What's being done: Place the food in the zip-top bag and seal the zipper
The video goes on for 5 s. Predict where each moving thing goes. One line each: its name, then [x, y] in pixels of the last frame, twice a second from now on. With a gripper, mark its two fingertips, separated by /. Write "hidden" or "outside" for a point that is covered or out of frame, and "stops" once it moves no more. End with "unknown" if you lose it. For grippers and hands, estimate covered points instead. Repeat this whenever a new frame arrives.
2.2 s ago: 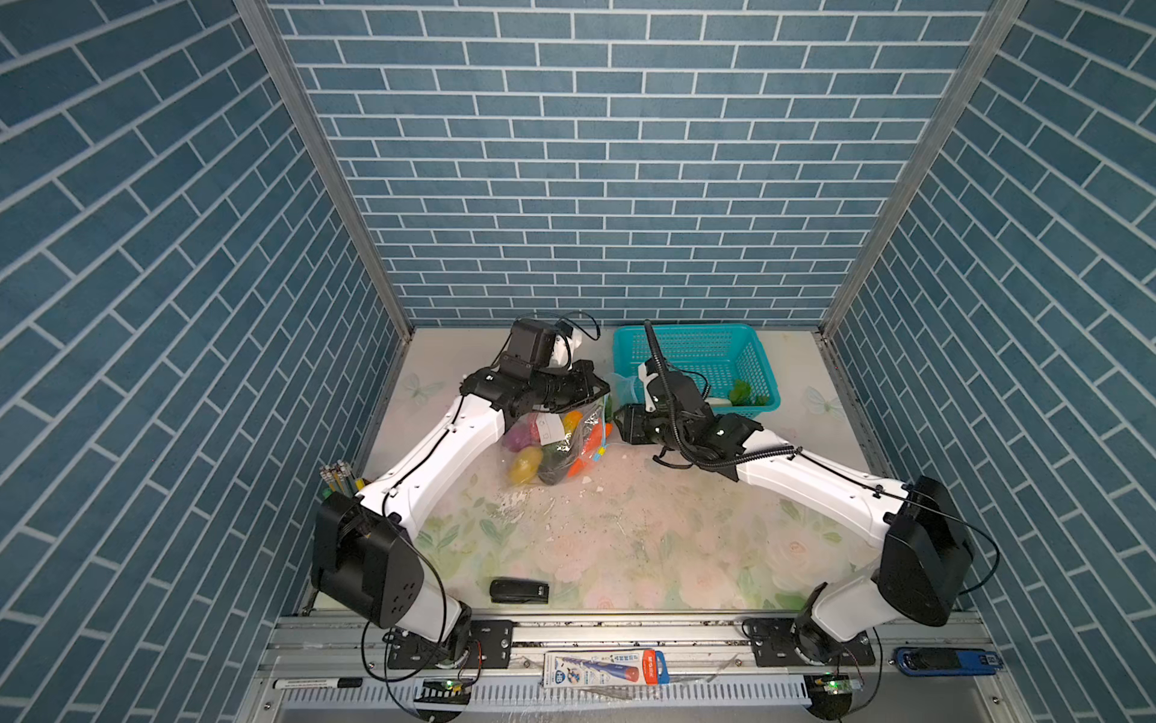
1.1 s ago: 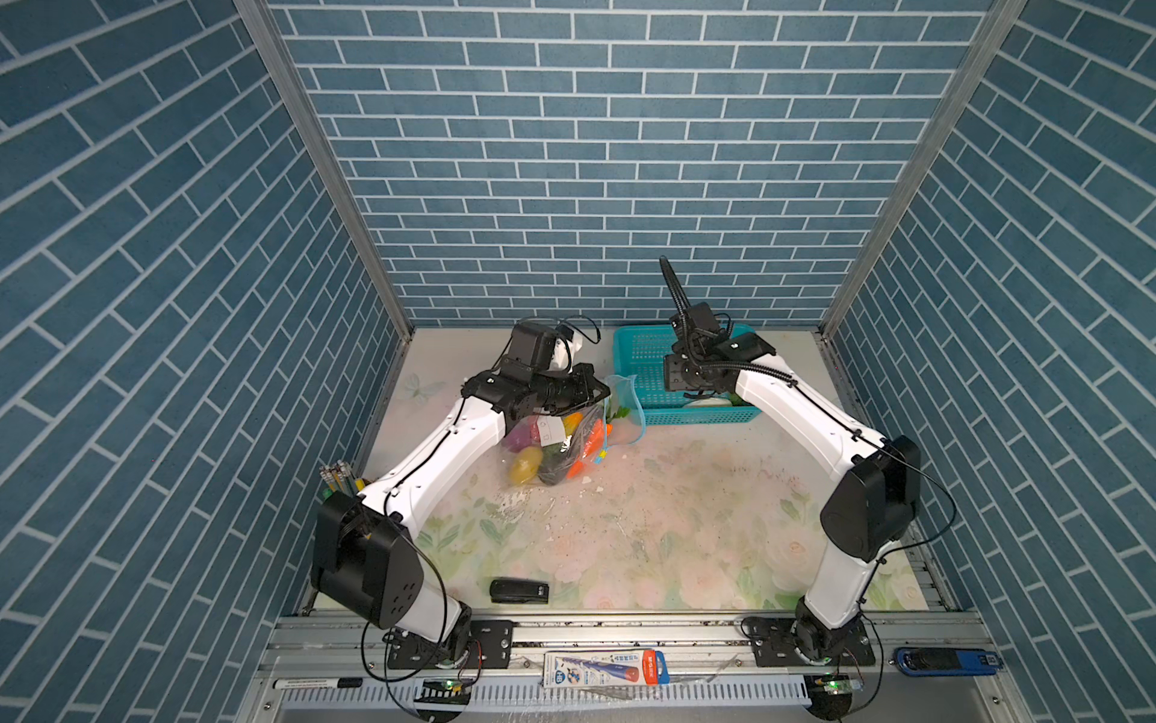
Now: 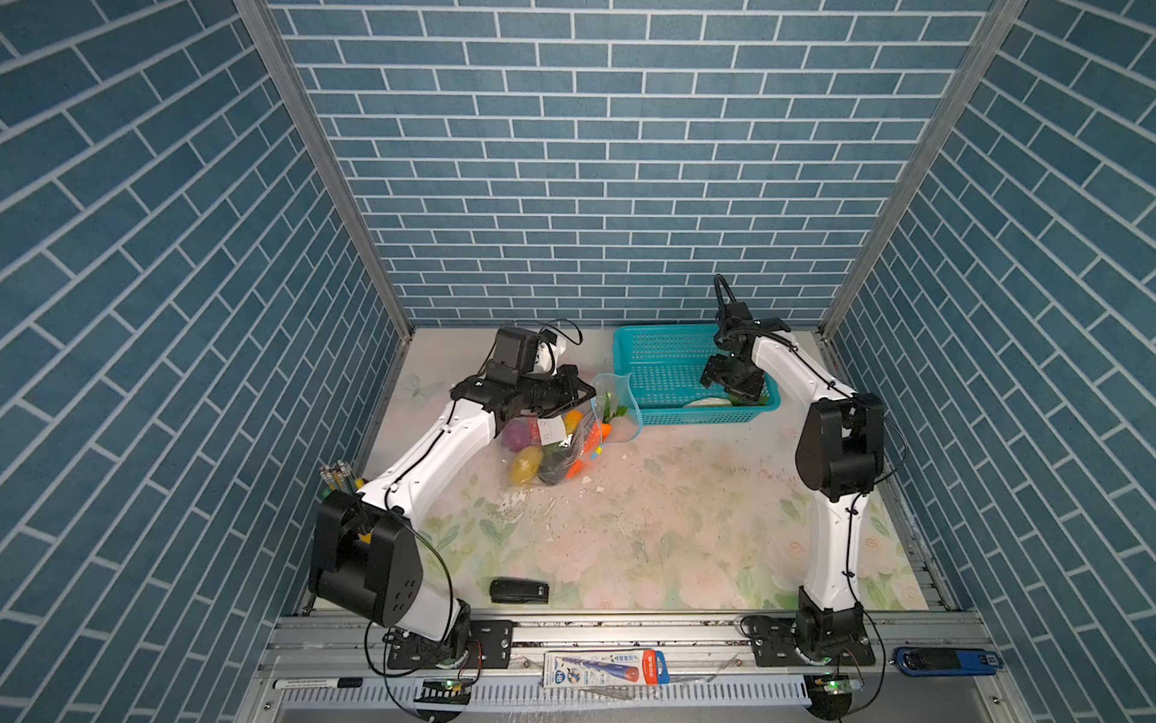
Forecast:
robot's right gripper: [709, 387]/[741, 400] [705, 399]/[735, 414] [694, 384]/[720, 399] [681, 359]/[704, 373] [699, 375]/[727, 389] [695, 391]/[722, 408] [687, 398]/[714, 417] [689, 397]/[704, 408] [693, 396]/[708, 406] [704, 401]/[730, 409] [707, 399]/[729, 406]

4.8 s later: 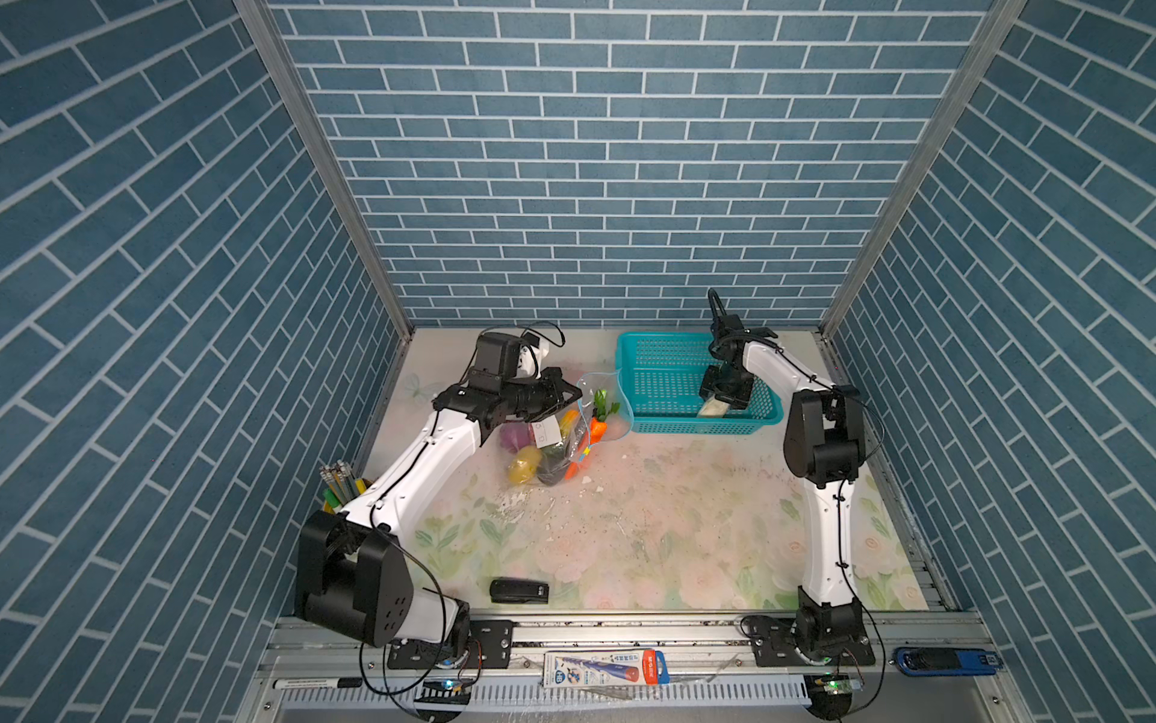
white radish with green leaves: [724, 394] [722, 390] [723, 379] [719, 360] [716, 345] [715, 340] [671, 342] [633, 351] [608, 365] [598, 379] [593, 386]
robot's right gripper: [706, 399]/[731, 407] [708, 396]/[726, 402] [714, 374]/[731, 381] [711, 350]/[730, 355] [706, 336]/[726, 340] [707, 332]/[727, 337] [671, 336]/[691, 342] [620, 346]/[639, 348] [595, 366]/[613, 366] [589, 383]/[607, 382] [583, 391]/[602, 388]

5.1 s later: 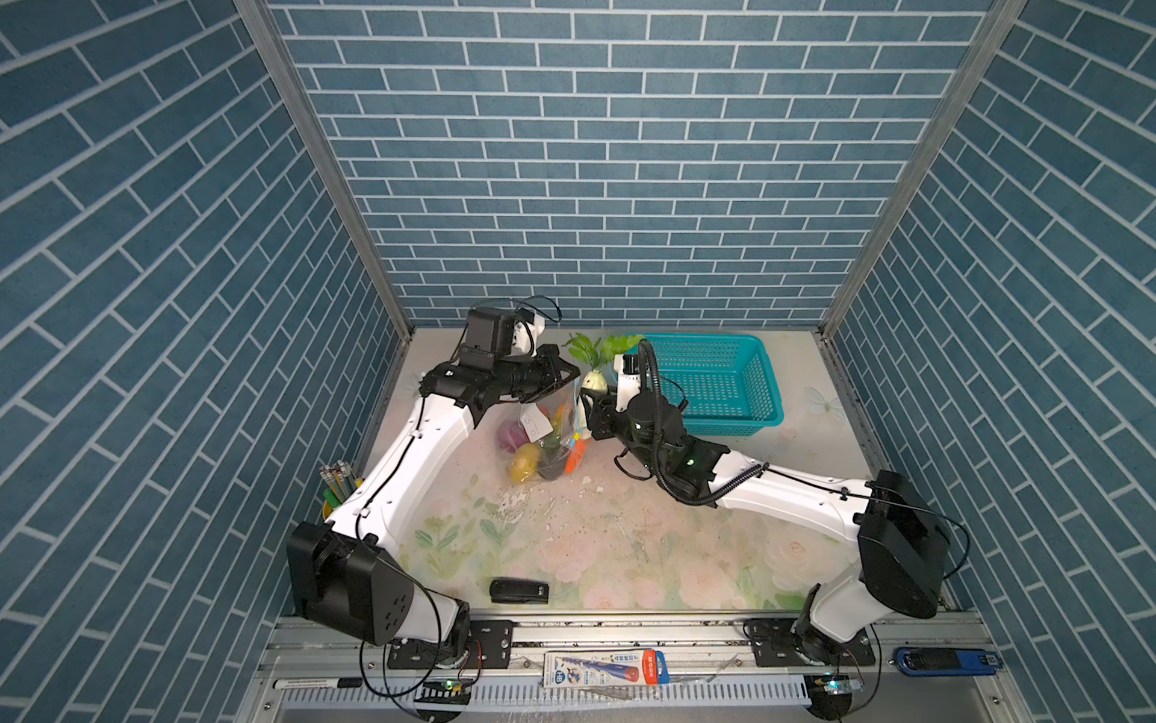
white radish with green leaves: [592, 387] [584, 410] [588, 418] stops
teal plastic basket: [699, 383] [699, 383] [699, 383] [699, 383] [699, 383] [699, 383] [699, 382] [696, 371] [692, 356] stops
robot's right gripper: [581, 391]/[601, 389] [578, 400]/[601, 396] [582, 401]/[604, 397] [616, 408]/[662, 397] [670, 425]/[710, 432] [691, 412]/[705, 434] [695, 412]/[702, 435] [694, 390]/[700, 412] [694, 374]/[699, 396] [681, 372]/[690, 387] [652, 409]/[659, 418]

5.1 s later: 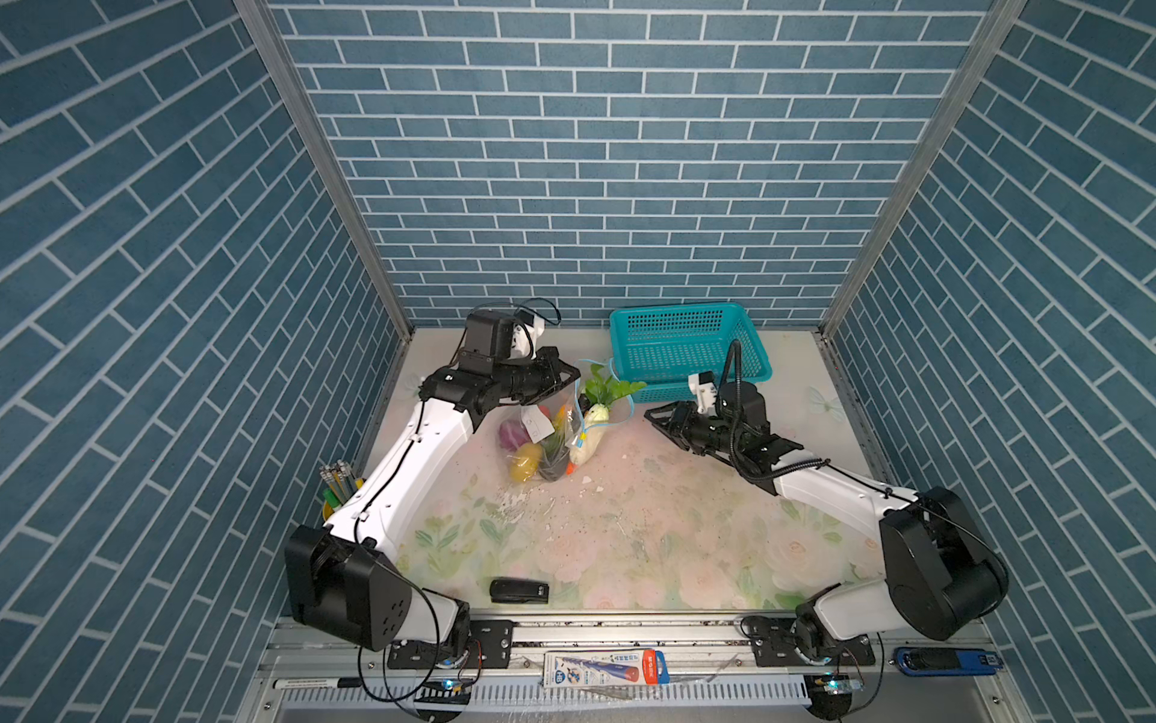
clear zip-top bag: [565, 425] [565, 425] [565, 425] [583, 414] [602, 404] [610, 402] [603, 407] [596, 420] stops
white radish with green leaves: [594, 418] [594, 418] [594, 419] [596, 424] [597, 428] [595, 440] [591, 447] [588, 452] [575, 452] stops
orange carrot: [580, 443] [580, 443] [580, 443] [594, 437] [608, 430] [613, 436] [607, 441] [597, 438] stops
yellow potato: [524, 463] [524, 463] [524, 463] [572, 447] [621, 431] [641, 434] hidden hidden [592, 478] stops
purple onion: [515, 436] [515, 436] [515, 436] hidden hidden hidden hidden hidden [547, 461] stops
dark eggplant: [555, 457] [555, 457] [555, 457] [585, 447] [616, 436] [628, 440] [621, 443] [623, 441] hidden hidden hidden
small orange fruit: [562, 416] [562, 416] [562, 416] [595, 409] [628, 402] [641, 405] hidden hidden hidden hidden hidden
robot's left gripper: [579, 373]/[579, 373] [579, 373]/[579, 373] [579, 374]/[579, 373] [577, 371]/[577, 371] [570, 366]/[570, 366] [593, 377]/[593, 377] [593, 386]/[593, 386] [599, 390]/[599, 390] [600, 403]/[600, 402] stops
robot's right gripper: [647, 413]/[654, 421] [629, 410]/[633, 415] [627, 415]/[627, 415] [625, 397]/[625, 397] [616, 372]/[616, 372] [602, 371]/[602, 371] [595, 381]/[596, 381] [589, 375]/[589, 375] [588, 378]/[588, 377] [609, 391]/[619, 373] [642, 442]/[653, 422]

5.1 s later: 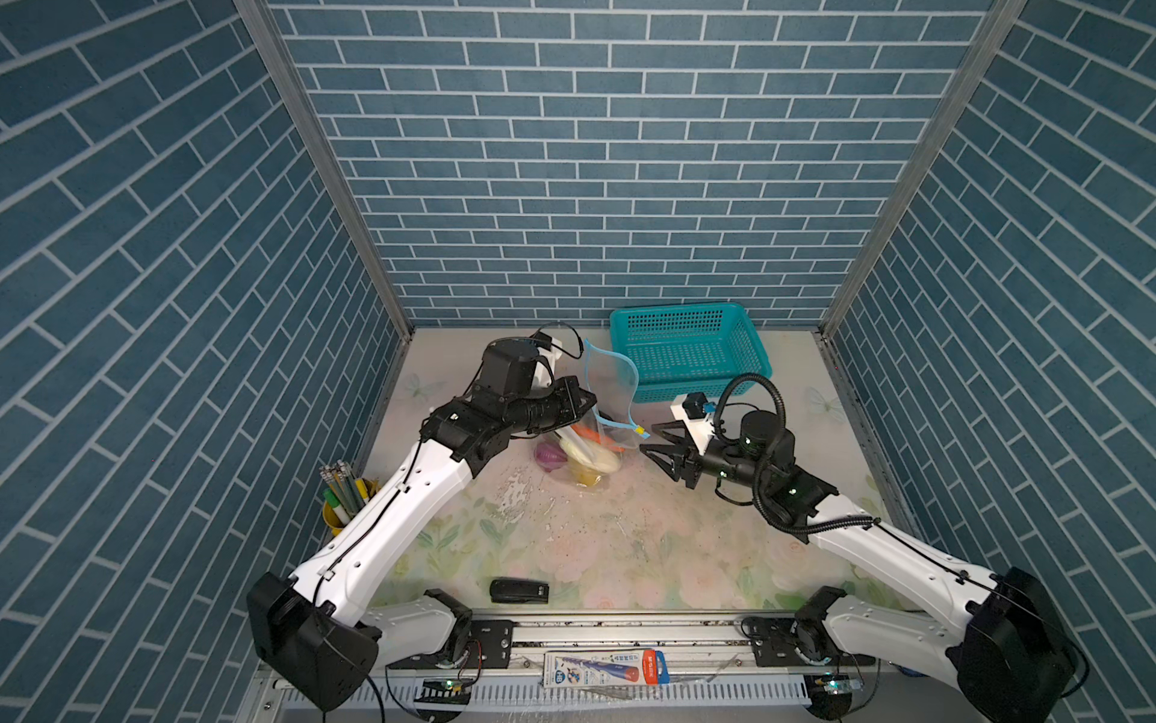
white radish with green leaves: [578, 445] [578, 445] [582, 454] [586, 463] [591, 470] [598, 470] [598, 470] [598, 470] [600, 470] [603, 471] [609, 473]
orange carrot: [592, 436] [592, 436] [598, 444] [603, 452] [609, 459] [616, 459] stops
yellow potato: [585, 474] [585, 474] [592, 482] [599, 490] [605, 497] [607, 495] [607, 495] [607, 495] [609, 495] stops
purple onion: [551, 455] [551, 455] [557, 462] [564, 468] [569, 474] [571, 474] stops
robot's left gripper: [595, 399]/[596, 399] [596, 398]/[596, 398] [596, 397]/[596, 397] [594, 393]/[594, 393] [554, 373]/[581, 365] [551, 356]/[577, 344] [574, 344]/[598, 335] [592, 337]/[608, 337] [598, 342]/[607, 344] [589, 347]/[594, 348] [591, 350]/[591, 350]
robot's right gripper: [641, 447]/[652, 429] [642, 435]/[644, 430] [644, 434]/[644, 434] [648, 425]/[648, 425] [654, 419]/[654, 419] [659, 426]/[659, 425] [660, 425]/[660, 425] [665, 422]/[665, 422] [670, 417]/[670, 416] [674, 412]/[674, 411] [678, 405]/[678, 404]

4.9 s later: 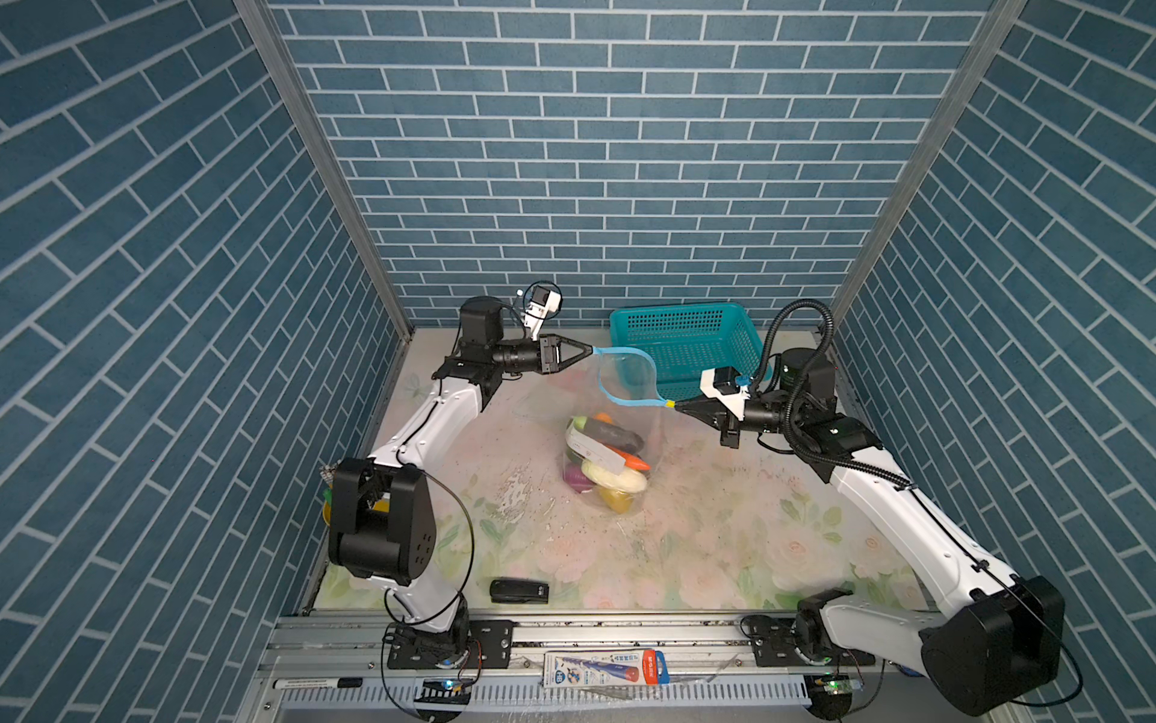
clear zip-top bag: [610, 428] [612, 427] [601, 427] [600, 445] [601, 455] stops
white radish with green leaves: [609, 474] [610, 472] [609, 463] [612, 484] [616, 490] [618, 492] stops
yellow potato: [616, 495] [620, 492] [620, 475] [625, 495] [630, 501] [632, 504] stops
purple onion: [578, 477] [578, 479] [576, 475] [580, 502] [589, 510] stops
dark eggplant: [616, 436] [612, 434] [600, 427] [601, 448] [603, 455] [605, 455] stops
small orange fruit: [603, 421] [594, 421] [573, 421] [569, 445] [573, 455] [576, 452] [580, 451] stops
robot's left gripper: [591, 350]/[591, 350] [573, 351]/[573, 351] [532, 365]/[532, 365] [520, 386]/[520, 386] [516, 409]/[516, 409] [512, 410]/[518, 412] [529, 391]/[540, 399] [586, 389]/[597, 403] [640, 389]/[647, 406] [669, 398]/[675, 415] [678, 399]/[683, 414]

